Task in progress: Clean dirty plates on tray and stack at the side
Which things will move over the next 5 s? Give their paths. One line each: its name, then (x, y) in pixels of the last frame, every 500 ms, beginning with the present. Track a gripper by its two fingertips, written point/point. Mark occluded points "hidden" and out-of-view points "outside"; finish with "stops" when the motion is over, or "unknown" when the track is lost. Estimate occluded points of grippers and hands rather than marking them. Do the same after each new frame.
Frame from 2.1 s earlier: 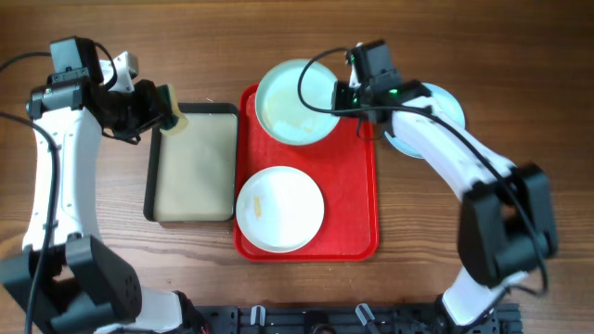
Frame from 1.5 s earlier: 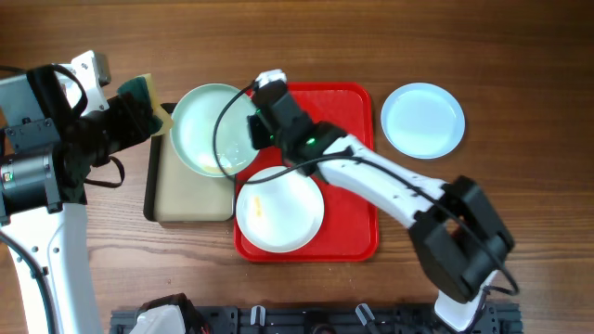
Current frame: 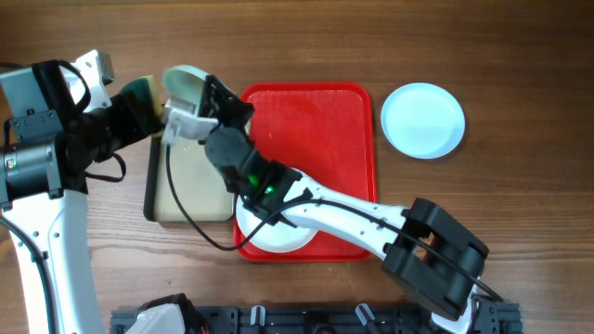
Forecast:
pale green plate: (206, 100) (247, 105) (276, 104) (404, 100) (422, 120) stops
white plate: (279, 209) (279, 209) (279, 209) (279, 209) (279, 209) (279, 209) (279, 209) (281, 211) (293, 187) (306, 146) (302, 146)
robot's right gripper: (208, 76)/(208, 75) (281, 79)/(282, 79) (316, 87)/(316, 87) (447, 104)/(447, 105) (458, 129)/(466, 133) (355, 139)/(376, 140) (299, 181)/(317, 168) (312, 192)/(319, 187) (321, 178)/(321, 178) (338, 129)/(339, 129) (335, 140)/(346, 141)

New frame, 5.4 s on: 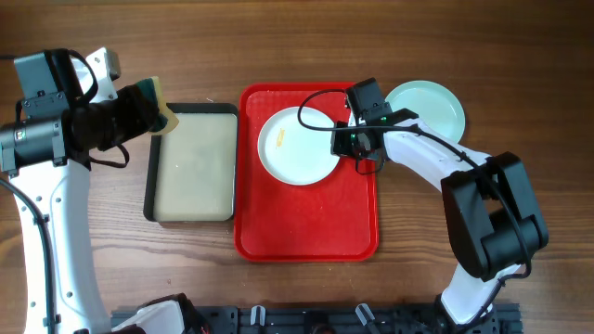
white plate: (299, 146) (293, 148) (285, 154) (285, 154) (285, 154) (283, 154) (281, 155) (281, 155) (281, 155) (275, 151) (243, 130)
green and yellow sponge: (157, 106) (221, 114) (265, 126) (264, 138) (262, 150) (256, 147) (251, 143) (217, 132) (184, 120) (158, 112) (158, 114)
robot's left gripper: (155, 108)/(155, 108) (219, 115)/(219, 115) (266, 127)/(266, 127) (260, 137)/(260, 137) (263, 151)/(263, 151) (286, 148)/(286, 148) (252, 145)/(252, 145) (285, 157)/(285, 157) (270, 124)/(270, 124) (155, 116)/(155, 116) (157, 118)/(157, 118)
robot's right gripper: (338, 147)/(338, 147) (332, 146)/(332, 146) (322, 149)/(326, 149) (324, 149)/(324, 149) (323, 150)/(323, 150) (322, 151)/(322, 151) (320, 151)/(320, 151) (320, 151)/(321, 151) (320, 151)/(320, 151) (315, 155)/(319, 155) (318, 116)/(318, 116)

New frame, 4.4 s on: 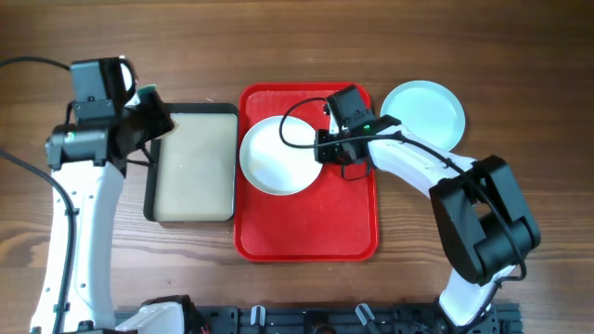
white plate: (281, 155) (250, 134) (218, 113) (203, 95) (193, 77) (206, 97) (244, 126) (375, 108) (418, 116) (422, 119) (422, 119)
green and yellow sponge: (158, 111) (158, 114) (158, 116) (157, 117) (157, 117) (157, 117) (157, 117) (157, 117) (157, 117) (194, 123) (203, 133)
robot's left gripper: (156, 115)/(156, 114) (157, 118)/(157, 118) (157, 119)/(157, 119) (158, 119)/(158, 119) (158, 119)/(158, 119) (158, 119)/(158, 119) (158, 119)/(158, 119) (158, 119)/(158, 119) (158, 119)/(158, 119) (194, 122)/(194, 122) (205, 136)/(205, 136)
robot's right gripper: (316, 153)/(322, 154) (325, 138)/(325, 138) (259, 108)/(259, 108) (218, 48)/(218, 47) (216, 46)/(216, 46) (226, 67)/(226, 67) (283, 105)/(283, 105) (423, 99)/(424, 99) (472, 124)/(474, 125) (413, 109)/(438, 122) (385, 94)/(419, 102)

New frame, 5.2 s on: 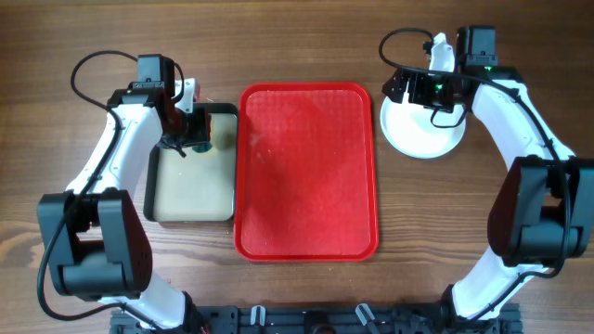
robot's left gripper: (204, 137)/(205, 137) (203, 140)/(204, 140) (201, 142)/(210, 142) (173, 107)/(217, 105) (173, 107)/(217, 105) (173, 107)/(217, 105) (173, 107)/(216, 105) (173, 108)/(216, 106) (173, 108)/(216, 106) (173, 108)/(216, 106) (120, 82)/(181, 82)
robot's right gripper: (385, 89)/(419, 97) (385, 89)/(419, 96) (385, 89)/(419, 96) (385, 89)/(419, 96) (385, 89)/(420, 96) (445, 41)/(502, 37) (493, 194)/(582, 178) (442, 164)/(505, 155) (425, 172)/(477, 167) stops

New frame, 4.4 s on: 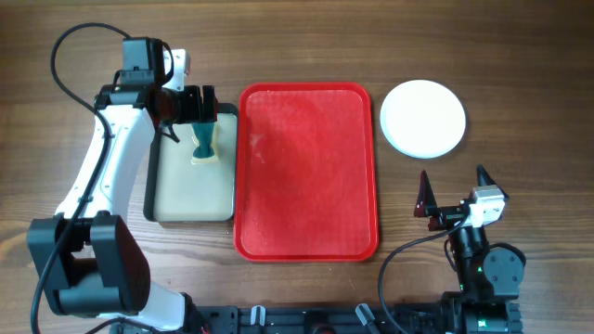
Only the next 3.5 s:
robot's left gripper: (173, 108)/(216, 106) (139, 83)/(193, 83) (72, 279)/(152, 280) (90, 198)/(161, 198) (139, 167)/(189, 166) (151, 179)/(198, 175) stops

